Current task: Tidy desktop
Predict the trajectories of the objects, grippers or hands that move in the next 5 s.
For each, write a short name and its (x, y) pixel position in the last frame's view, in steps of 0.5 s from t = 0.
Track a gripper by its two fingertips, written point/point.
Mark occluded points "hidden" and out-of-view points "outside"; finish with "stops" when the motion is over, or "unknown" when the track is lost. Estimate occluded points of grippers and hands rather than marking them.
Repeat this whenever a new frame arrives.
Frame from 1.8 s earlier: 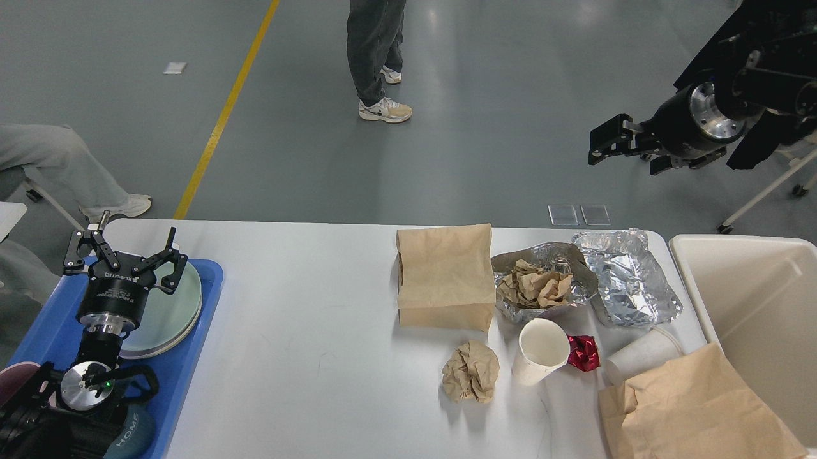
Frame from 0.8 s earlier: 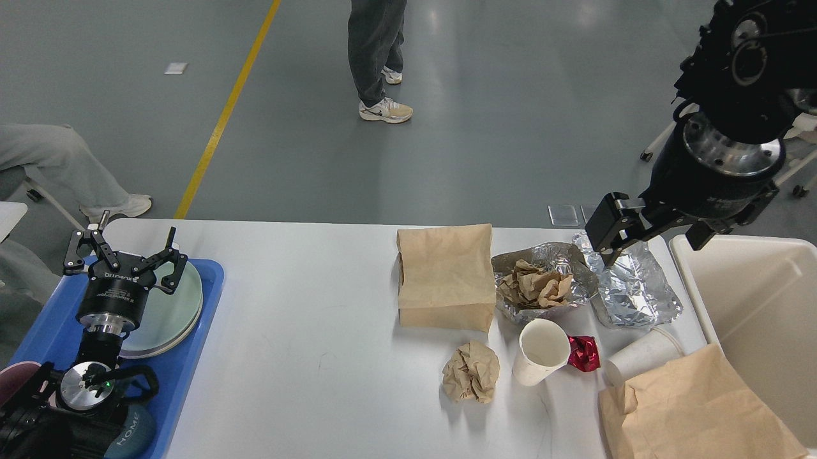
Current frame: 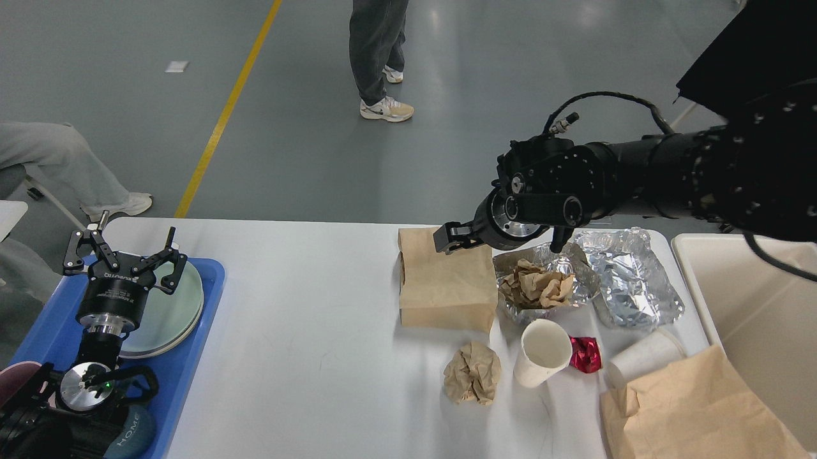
small brown paper bag: (446, 277) (446, 277) (446, 277) (444, 278) (435, 286) (437, 284) (485, 243) (582, 195) (723, 196) (804, 278) (789, 347)
robot's right gripper: (450, 249)/(503, 240) (454, 279)/(501, 273) (450, 293)/(494, 292) (457, 291)/(472, 292) (462, 303)/(462, 303) (445, 305)/(445, 305) (492, 261)/(492, 261) (629, 200)/(629, 200) (779, 191)/(779, 191) outside (811, 360)/(811, 360)

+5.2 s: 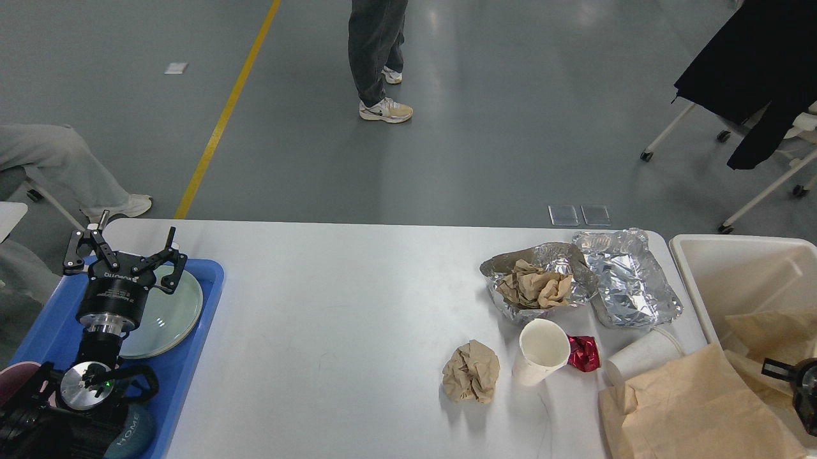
small brown paper bag: (781, 363) (768, 377) (758, 405) stops
large brown paper bag: (698, 416) (698, 416) (698, 416) (698, 416) (698, 416) (698, 416) (698, 416) (698, 416) (672, 424) (651, 436) (665, 439)
robot's right gripper: (801, 376)/(801, 376) (775, 357)/outside (774, 348)/outside (762, 300)/outside (688, 308)/(766, 297) (660, 316)/(733, 306) (712, 384)/(771, 369) (713, 427)/(762, 414) (669, 439)/(711, 428) (671, 456)/(671, 456) outside

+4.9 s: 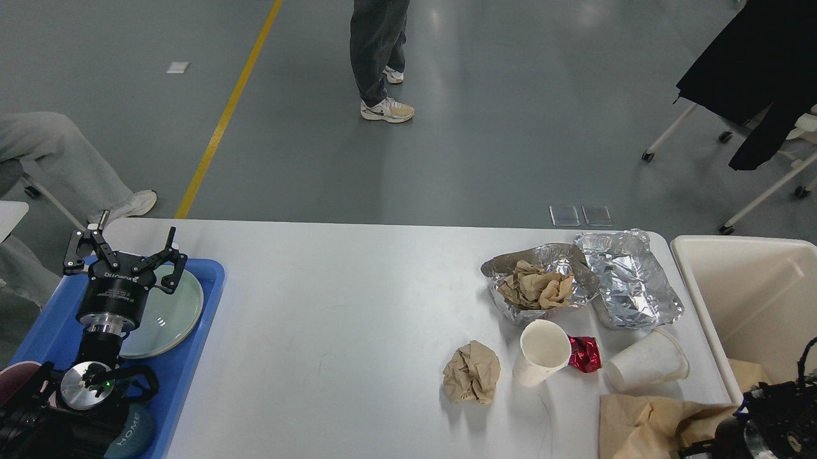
large brown paper bag: (666, 440) (661, 437) (668, 432) (690, 413) (736, 357) (783, 332) (798, 340) (785, 368) (779, 380) (772, 391) (768, 403)
robot's right gripper: outside (670, 458)/(703, 452) (689, 445)/(689, 445) (695, 444)/(695, 444) (780, 368)/(780, 368) outside outside (813, 391)/(813, 391) (778, 376)/outside (782, 364)/outside (805, 326)/outside

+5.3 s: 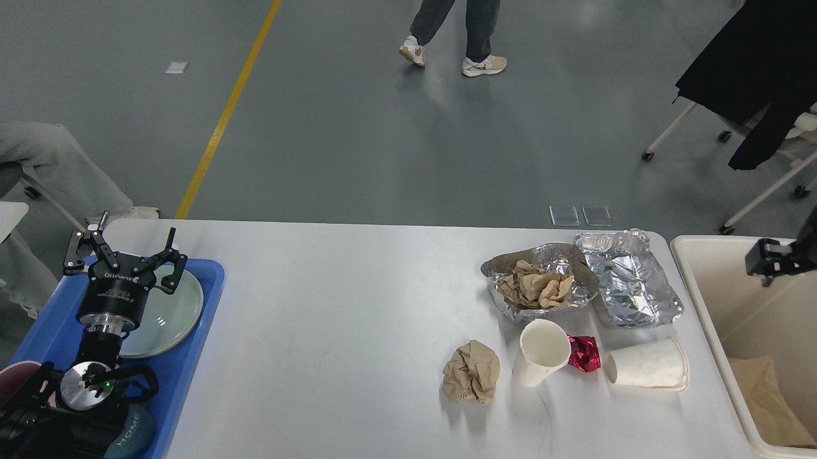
empty foil tray: (628, 277) (628, 277) (628, 277) (628, 277) (628, 277) (628, 277) (628, 276) (629, 276) (648, 256) (698, 214) (773, 223)
robot's right gripper: (779, 288)/outside (692, 276)/(777, 259) (653, 262)/(731, 249) (615, 283)/(668, 262) (586, 320)/(632, 303) (575, 319)/(613, 307) (580, 315)/(604, 307) (599, 313)/(599, 313) (606, 302)/(606, 302) (648, 240)/(648, 240) (717, 228)/(717, 228)

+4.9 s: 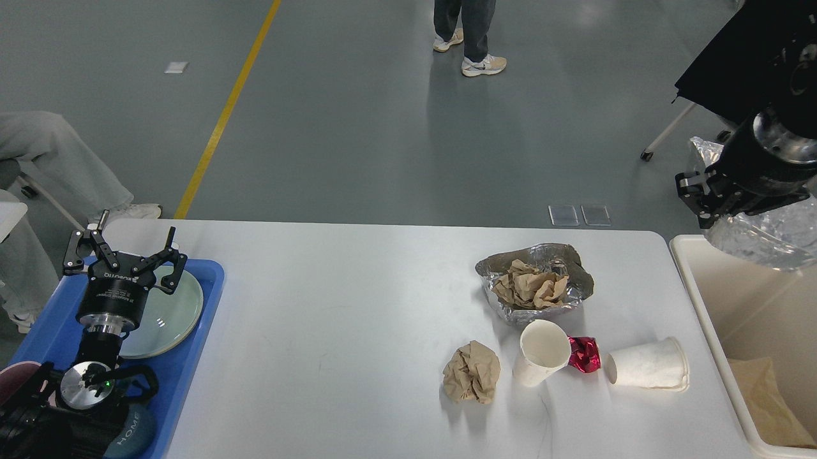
empty foil tray: (761, 212) (814, 261) (814, 321) (799, 344) (777, 373) hidden hidden hidden hidden hidden hidden
robot's right gripper: (705, 223)/(705, 223) (790, 284)/(790, 284) (790, 343)/(790, 343) (761, 372)/(761, 372) (733, 351)/(793, 370) (738, 312)/(798, 331) (679, 266)/(745, 258) (624, 249)/(698, 238) (608, 271)/(678, 256) (547, 343)/(603, 331) (558, 352)/(576, 349)

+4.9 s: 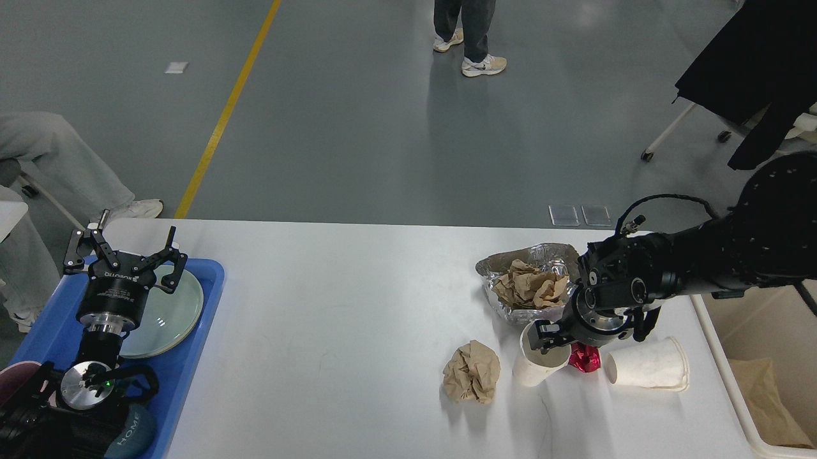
white paper cup: (541, 352) (541, 352) (541, 354) (594, 305) (662, 278) (763, 306) (789, 368) (780, 398) (764, 428) (761, 435) (761, 435)
robot's right gripper: (549, 350)/(588, 345) (560, 360)/(560, 360) (552, 363)/(552, 363) (617, 315)/(617, 315) (673, 285)/(673, 285) outside (812, 371)/(812, 371) (785, 388)/outside (787, 379)/outside (787, 290)/outside (678, 284)/(753, 278)

